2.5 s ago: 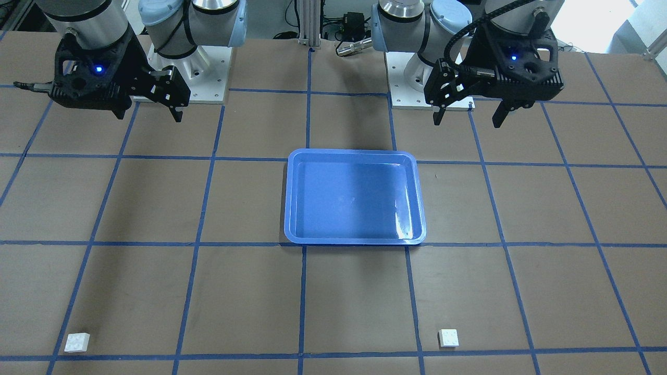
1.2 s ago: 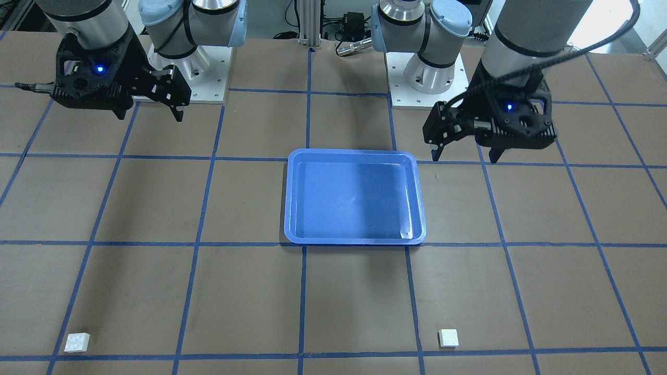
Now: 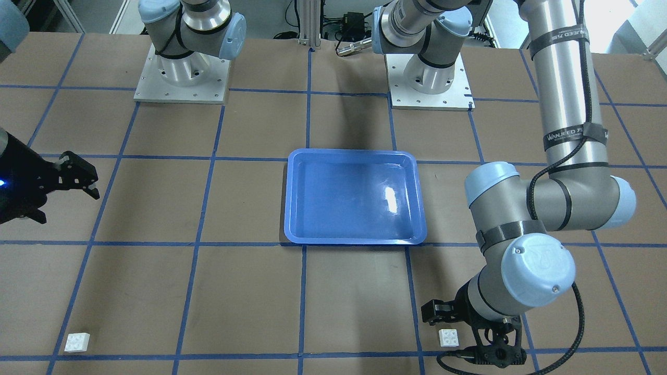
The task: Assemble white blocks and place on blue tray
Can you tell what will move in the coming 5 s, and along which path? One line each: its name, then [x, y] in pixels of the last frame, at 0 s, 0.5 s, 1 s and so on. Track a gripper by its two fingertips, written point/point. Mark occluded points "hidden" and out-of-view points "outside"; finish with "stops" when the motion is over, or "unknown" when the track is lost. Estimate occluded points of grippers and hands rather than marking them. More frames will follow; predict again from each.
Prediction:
small white block: [448, 337] [448, 337] [448, 337] [445, 328] [431, 288] [407, 259] [383, 229] [362, 203] [361, 201] [359, 197] [357, 193]
robot's left gripper: [478, 319]/[434, 320] [466, 329]/[426, 330] [454, 338]/[431, 338] [457, 336]/[442, 336] [439, 278]/[423, 278] [396, 221]/[381, 222] [366, 198]/[352, 198] [369, 202]/[355, 202] [368, 199]/[355, 199] [367, 192]/[353, 192] [372, 189]/[345, 190]
robot's right gripper: [102, 197]/[54, 219] [87, 226]/[45, 256] [78, 257]/[40, 293] [68, 290]/[33, 334] [70, 310]/[43, 354] [72, 312]/[50, 357] [77, 313]/[60, 357] [86, 315]/[70, 358] [86, 322]/[72, 361] [89, 331]/[82, 353] [89, 324]/[83, 342]

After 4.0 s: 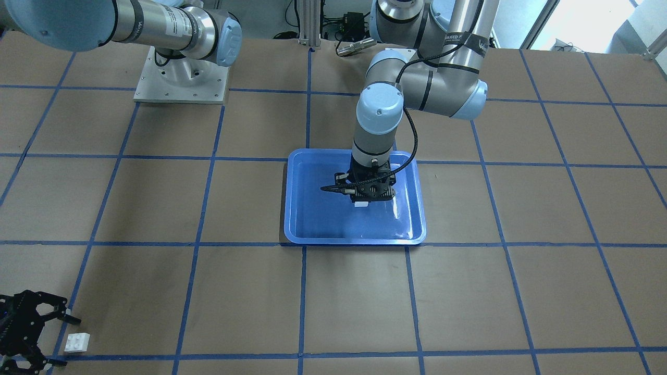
small white block: [77, 342] [80, 337] [82, 332] [116, 317] [179, 291] [240, 265] [273, 231] [298, 212] [315, 203] [333, 195] [336, 193]
robot's left gripper: [368, 199]/[355, 199] [367, 192]/[353, 192] [371, 189]/[345, 190] [387, 193]/[352, 195] [417, 196]/[380, 195] [412, 192]/[377, 189] [407, 196]/[373, 191] [405, 197]/[373, 191] [389, 195]/[381, 195] [372, 191]/[371, 191] [369, 190]/[369, 189]
robot's right gripper: [86, 322]/[72, 361] [89, 331]/[81, 353] [89, 325]/[83, 342] [107, 316]/[101, 335] [176, 298]/[171, 316] [243, 255]/[240, 272] [275, 220]/[273, 234] [301, 203]/[300, 215] [325, 187]/[325, 199] [334, 187]/[334, 198] [335, 189]/[335, 201]

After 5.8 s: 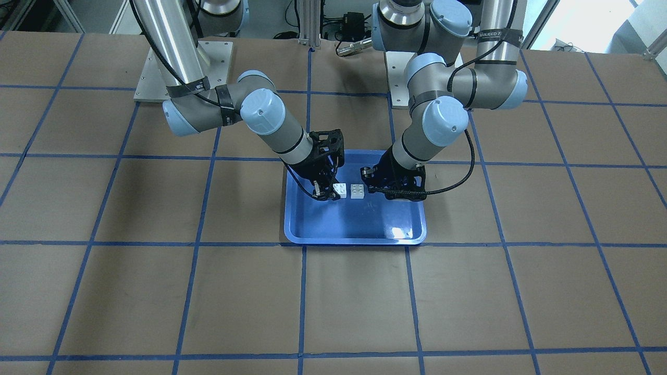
robot's left gripper: [371, 190]/[371, 190] [368, 189]/[367, 189] [367, 190]/[367, 190] [367, 190]/[367, 190] [367, 190]/[367, 190] [367, 191]/[367, 190] [367, 191]/[367, 191] [366, 190]/[366, 190] [367, 191]/[367, 191] [380, 201]/[380, 201] [416, 197]/[415, 196]
robot's right gripper: [339, 184]/[339, 195] [340, 185]/[341, 196] [343, 183]/[344, 194] [344, 183]/[344, 193] [345, 181]/[345, 193] [348, 175]/[348, 192] [347, 169]/[344, 199] [336, 179]/[326, 210] [298, 189]/[275, 220] [247, 188]/[211, 213] [203, 161]/[157, 176]

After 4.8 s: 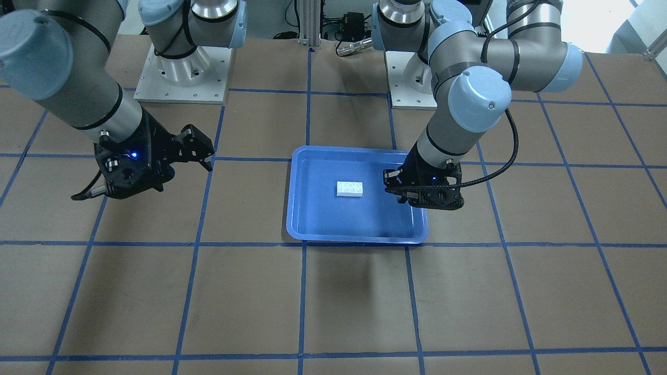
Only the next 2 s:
robot's left gripper: [401, 200]/[400, 200] [436, 179]/[435, 179] [456, 156]/[432, 153] [470, 153]/[422, 145] [467, 144]/[419, 137]
robot's right gripper: [213, 169]/[170, 187] [197, 156]/[150, 167] [184, 156]/[136, 151] [178, 142]/[129, 135] [176, 140]/[127, 133]

